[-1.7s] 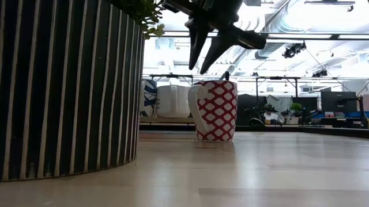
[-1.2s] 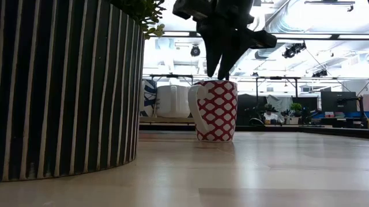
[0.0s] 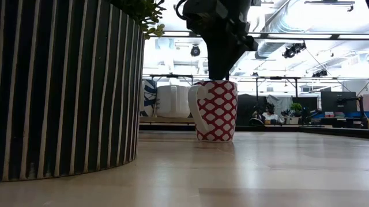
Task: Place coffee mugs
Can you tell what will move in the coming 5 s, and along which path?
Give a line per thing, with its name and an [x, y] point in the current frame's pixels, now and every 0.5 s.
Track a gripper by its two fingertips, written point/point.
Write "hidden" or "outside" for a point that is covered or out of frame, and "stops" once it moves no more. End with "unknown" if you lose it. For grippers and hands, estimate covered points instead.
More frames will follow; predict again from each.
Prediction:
red and white patterned mug: [214, 111] [214, 111] [216, 111] [219, 111] [221, 111] [211, 84] [204, 68] [206, 78] [206, 85] [205, 87] [206, 91]
robot's right gripper: [214, 80]/[218, 81] [213, 80]/[217, 81] [212, 79]/[215, 81] [217, 107]/[219, 107] [216, 111]/[217, 111] [216, 83]/[216, 83] [205, 70]/[205, 70] [206, 76]/[206, 76] [207, 83]/[207, 83] [207, 87]/[207, 87] [206, 88]/[206, 88]

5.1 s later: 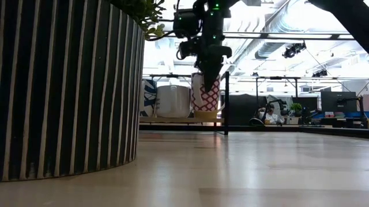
robot's left gripper: [93, 57]/[91, 56] [93, 57]/[92, 56] [93, 57]/[92, 56] [93, 57]/[92, 56] [93, 57]/[92, 56] [93, 57]/[92, 56] [93, 57]/[92, 56] [93, 57]/[92, 56] [93, 57]/[92, 56] [93, 57]/[92, 56] [90, 51]/[88, 48]
robot's right gripper: [207, 91]/[207, 91] [209, 95]/[209, 95] [208, 95]/[208, 95] [207, 95]/[207, 95] [208, 95]/[207, 95] [207, 95]/[207, 95] [208, 95]/[207, 95] [208, 94]/[207, 95] [208, 87]/[208, 87] [205, 64]/[206, 66] [218, 23]/[220, 28]

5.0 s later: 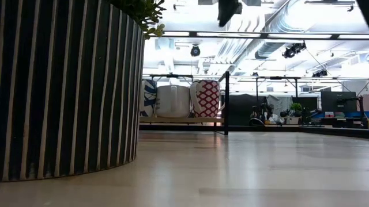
robot's left gripper: [90, 51]/[88, 48] [71, 21]/[70, 16] [71, 18]/[70, 12] [71, 18]/[70, 12] [71, 18]/[70, 12] [71, 18]/[70, 12] [71, 18]/[70, 12] [71, 18]/[70, 12] [71, 18]/[70, 12] [86, 4]/outside [91, 13]/[88, 8]
robot's right gripper: [218, 23]/[220, 28] [250, 37]/[253, 39] [234, 20]/[230, 29] [265, 28]/[259, 34] [290, 54]/[283, 59] [293, 73]/[288, 75] [309, 45]/[300, 50] [304, 47]/[295, 52] stops

